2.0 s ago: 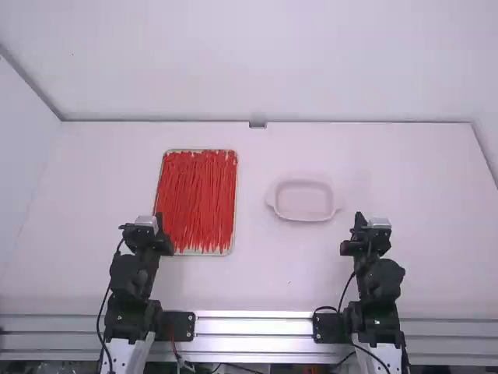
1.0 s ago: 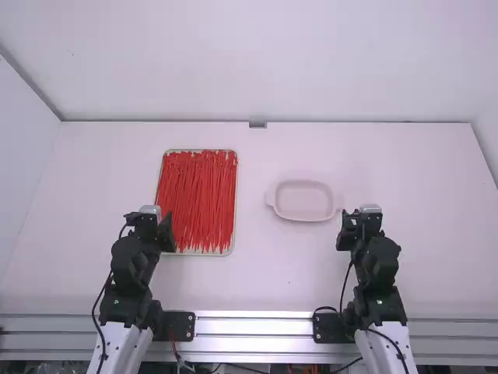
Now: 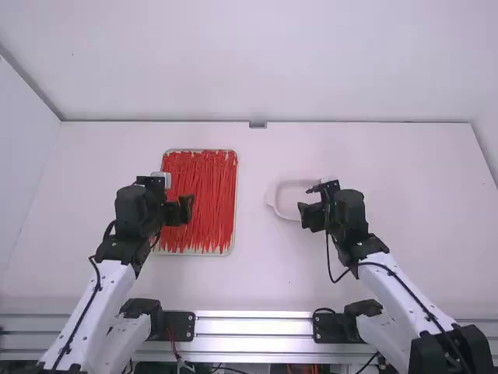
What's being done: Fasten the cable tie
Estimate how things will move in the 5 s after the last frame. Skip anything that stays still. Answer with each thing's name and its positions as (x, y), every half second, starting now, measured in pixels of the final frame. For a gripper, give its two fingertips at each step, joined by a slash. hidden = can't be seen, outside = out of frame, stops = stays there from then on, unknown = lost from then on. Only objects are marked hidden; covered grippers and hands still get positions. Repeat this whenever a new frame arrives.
robot's left gripper: (167, 196)/(193, 197) (168, 191)/(198, 190) (168, 188)/(197, 188) (164, 166)/(195, 165) (175, 156)/(202, 153) (187, 164)/(213, 162) stops
robot's right gripper: (300, 204)/(326, 197) (288, 210)/(316, 202) (286, 213)/(315, 205) (287, 212)/(316, 204) stops

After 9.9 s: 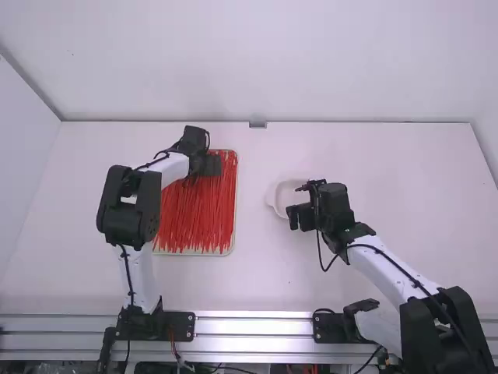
red cable tie: (198, 201) (198, 201) (198, 201) (198, 201) (198, 201) (198, 201) (198, 201) (198, 201) (194, 181) (190, 161) (187, 140)
robot's left gripper: (190, 168)/(217, 167) (191, 167)/(216, 166) (196, 167)/(212, 166) (199, 168)/(210, 168) (201, 168)/(208, 168) (202, 168)/(207, 168) (203, 168)/(206, 168) (204, 168)/(205, 168) (204, 156)/(205, 156) (194, 110)/(195, 110) (184, 91)/(185, 91)

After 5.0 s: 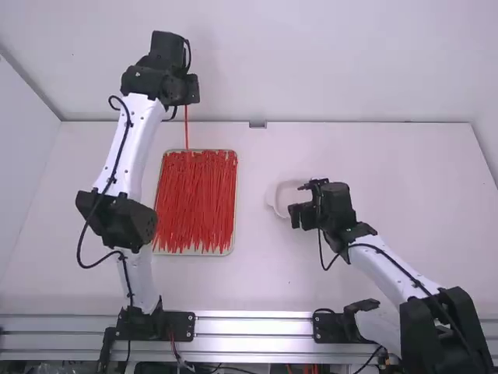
red cable tie: (187, 140) (167, 134) (171, 157) (174, 181) (192, 187) (217, 190) (234, 191) (239, 191) (242, 192) (245, 192) (251, 195)
robot's left gripper: (184, 91)/(185, 91) (163, 78)/(165, 78) (168, 98)/(169, 98) (165, 123)/(166, 123) (190, 143)/(191, 143) (211, 147)/(212, 148) (235, 148)/(236, 148) (243, 149)/(244, 149) (243, 148)/(244, 149) (244, 147)/(245, 147) (250, 150)/(251, 151)
robot's right gripper: (290, 208)/(319, 201) (291, 204)/(320, 198) (291, 205)/(320, 199) (280, 201)/(309, 193) (255, 191)/(282, 177) (235, 193)/(260, 171) (229, 193)/(254, 169) (245, 178)/(245, 177) (240, 181)/(253, 171) (240, 180)/(256, 169) (246, 176)/(250, 173)

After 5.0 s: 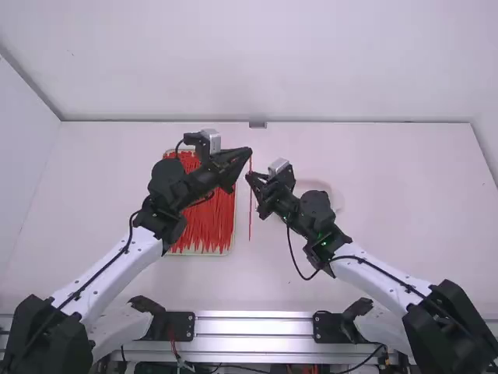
red cable tie: (251, 195) (265, 187) (278, 182) (278, 181) (276, 182) (278, 181) (281, 174) (274, 172) (274, 171) (274, 169) (273, 161)
robot's left gripper: (250, 150)/(251, 151) (243, 146)/(257, 156) (231, 137)/(256, 155) (246, 141)/(265, 171) (254, 136)/(268, 173) (262, 121)/(273, 158) (274, 121)/(269, 155) (278, 126)/(274, 152) (282, 135)/(280, 148) (288, 142)/(286, 149) (287, 143)/(287, 143)
robot's right gripper: (246, 176)/(250, 173) (257, 169)/(257, 169) (275, 162)/(275, 162) (275, 165)/(275, 165) (268, 169)/(268, 169) (275, 166)/(275, 166) (278, 160)/(278, 160) (271, 159)/(271, 159) (274, 156)/(274, 156) (273, 156)/(273, 156) (272, 159)/(277, 152)

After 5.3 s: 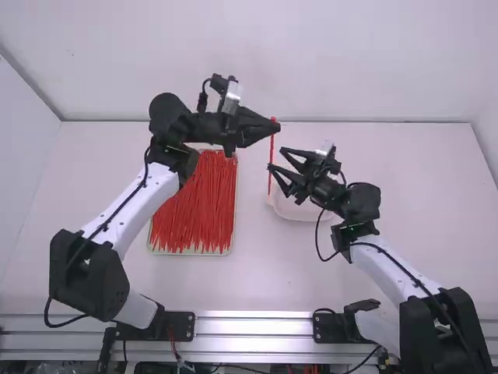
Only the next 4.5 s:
red cable tie: (272, 156) (270, 152) (268, 148) (271, 148) (291, 138) (325, 122) (347, 102) (339, 94) (323, 108) (308, 122)
robot's left gripper: (280, 129)/(280, 129) (273, 115)/(273, 115) (273, 115)/(273, 115) (273, 115)/(273, 115) (271, 100)/(274, 126) (243, 88)/(252, 109) (241, 88)/(250, 109) (241, 88)/(250, 109) (241, 89)/(250, 107) (242, 81)/(252, 94)
robot's right gripper: (270, 164)/(281, 150) (261, 178)/(275, 158) (261, 183)/(271, 165) (265, 178)/(265, 178) (275, 168)/(275, 168) (308, 149)/(308, 149) (327, 136)/(327, 136) (324, 122)/(324, 122) (317, 144)/(317, 144) (311, 153)/(311, 153)

